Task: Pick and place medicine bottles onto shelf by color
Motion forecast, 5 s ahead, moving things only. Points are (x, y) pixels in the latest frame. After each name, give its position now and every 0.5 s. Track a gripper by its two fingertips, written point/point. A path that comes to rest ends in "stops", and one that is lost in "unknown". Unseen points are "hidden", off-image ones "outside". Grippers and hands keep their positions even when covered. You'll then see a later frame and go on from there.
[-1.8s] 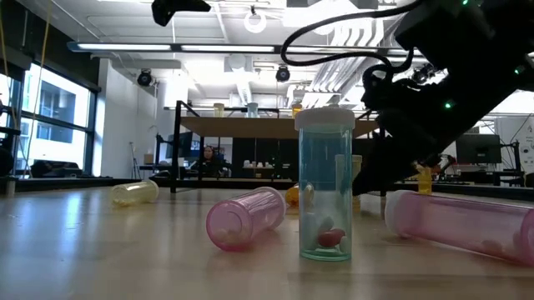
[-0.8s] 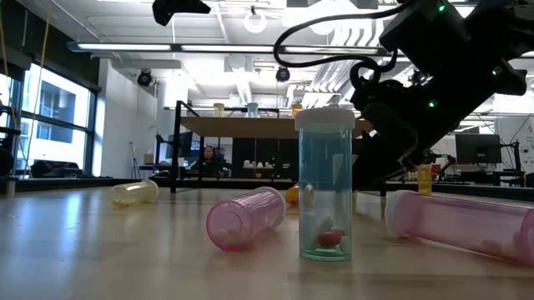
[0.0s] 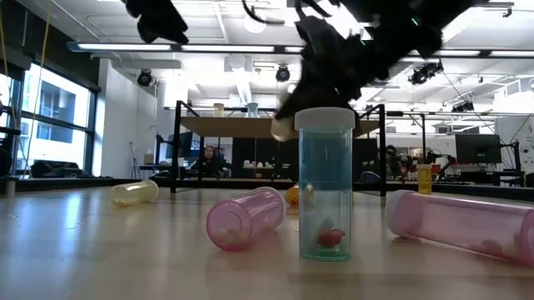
pale yellow pill bottle: (286, 125) (270, 87) (244, 18) (246, 14) (246, 18) (238, 44) (225, 32) (214, 23) stops
robot's left gripper: (187, 43)/(186, 32) (176, 40)/(171, 24) (165, 29)/(156, 2) (203, 11)/outside outside (224, 31)/(215, 3) (223, 29)/outside (224, 27)/outside (224, 23)/(217, 3) stops
robot's right gripper: (277, 121)/(281, 127) (263, 85)/(268, 92) (238, 14)/(242, 24) outside/(240, 3) (241, 22)/(245, 33) (232, 40)/(236, 52) (217, 25)/(221, 37) (211, 18)/(214, 30) (210, 19)/(214, 32) (210, 21)/(214, 34) (210, 11)/(219, 43)

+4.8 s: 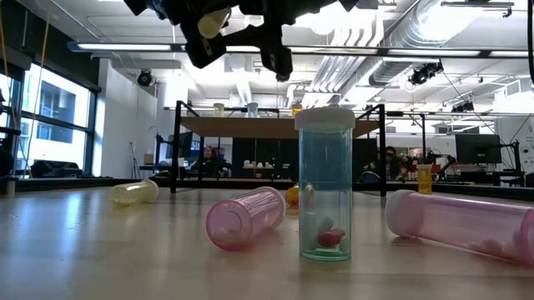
pale yellow pill bottle: (214, 22) (214, 33) (215, 44) (215, 54) (211, 78) (213, 94) (213, 104) stops
robot's left gripper: (222, 21)/(216, 4) (224, 27)/(219, 11) (225, 33)/(222, 21) (216, 49)/(216, 42) (206, 70)/(209, 68) (211, 85)/(215, 84) (212, 94)/(215, 93) (215, 97)/(218, 97) (214, 100)/(217, 101) stops
robot's right gripper: (208, 15)/(217, 44) (223, 15)/(234, 45) (235, 14)/(246, 43) outside/(263, 17) (277, 2)/(285, 18) outside/(312, 13) (308, 7)/(316, 19) stops

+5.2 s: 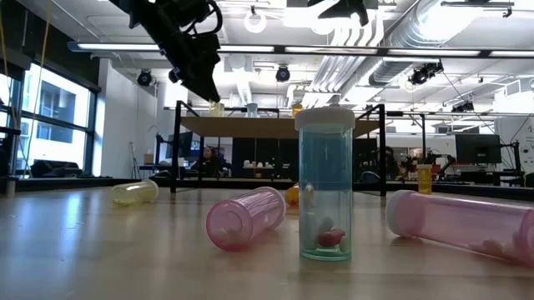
robot's left gripper: (212, 101)/(217, 101) (211, 101)/(218, 101) (212, 89)/(221, 88) (208, 62)/(216, 59) (197, 35)/(204, 27) (187, 59)/(195, 49) (186, 64)/(192, 56) (181, 53)/(186, 45) (176, 58)/(180, 52) stops
robot's right gripper: (308, 7)/(316, 19) (308, 7)/(316, 19) (308, 7)/(316, 19) (312, 19)/(321, 30) (328, 32)/(339, 40) (351, 38)/(363, 48) (332, 41)/(349, 54) (313, 82)/(338, 93) (280, 131)/(307, 142) (284, 170)/(313, 178) (288, 199)/(315, 205)

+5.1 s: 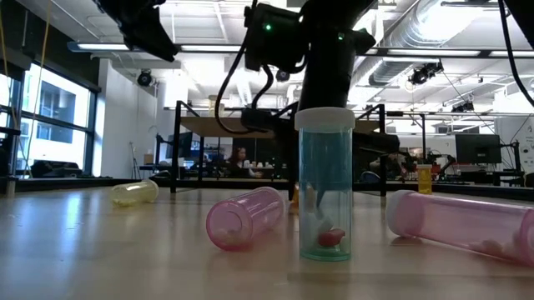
orange pill bottle: (304, 197) (252, 144) (205, 85) (181, 24) hidden hidden hidden hidden hidden hidden hidden
robot's left gripper: (173, 61)/(176, 55) (172, 63)/(172, 55) (174, 50)/(168, 35) (172, 37)/(161, 15) outside outside outside outside outside outside outside
robot's right gripper: (292, 200)/(313, 205) (270, 176)/(281, 181) (188, 76)/(196, 87) (174, 8)/(179, 20) outside outside outside outside outside outside/(208, 6) (244, 3)/(255, 18)

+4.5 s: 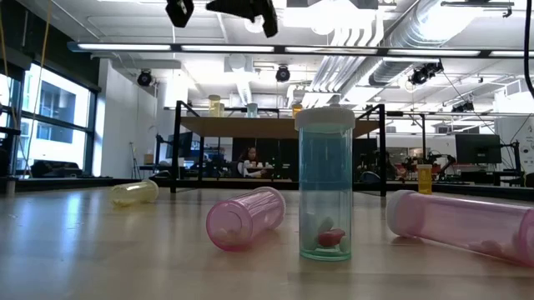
orange pill bottle: hidden hidden (237, 24) (246, 37) (251, 44) (251, 43) (253, 39) (255, 36) (256, 37) (257, 38) (272, 46)
robot's left gripper: outside outside (229, 23)/(229, 17) (252, 43)/(253, 38) (255, 48)/(257, 44) (255, 48)/(257, 43) (259, 39)/(259, 34) (259, 37)/(260, 32) (259, 37)/(260, 32) (259, 39)/(260, 29) (257, 41)/(260, 29)
robot's right gripper: outside/(208, 6) (244, 3)/(255, 18) outside/(279, 3) outside (264, 1)/(266, 15) (253, 17)/(256, 31) (251, 17)/(253, 32) (251, 18)/(253, 29) (252, 20)/(253, 29) (253, 23)/(254, 32) (282, 24)/(285, 31)

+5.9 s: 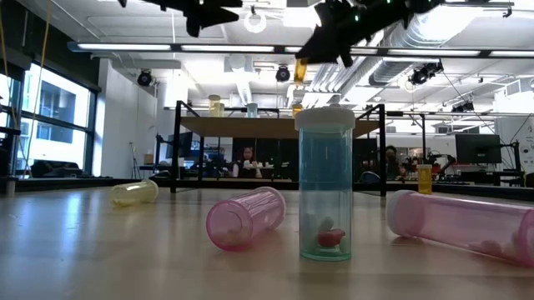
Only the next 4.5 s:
orange pill bottle: (300, 69) (299, 96) (300, 92) (299, 101) (299, 107) stops
robot's left gripper: (239, 18)/(242, 6) (232, 19)/(236, 8) (232, 18)/(236, 8) (231, 20)/(236, 10) (231, 20)/(236, 10) (231, 20)/(236, 11) (231, 20)/(236, 11) (229, 30)/(234, 21) (223, 47)/(228, 38) (194, 80)/(200, 68)
robot's right gripper: (296, 57)/(300, 62) (294, 83)/(298, 87) (294, 80)/(298, 82) (292, 98)/(296, 100) (293, 101)/(297, 103) (293, 101)/(298, 103) (291, 99)/(297, 101) (289, 92)/(296, 95) (293, 60)/(299, 66) (299, 48)/(304, 55)

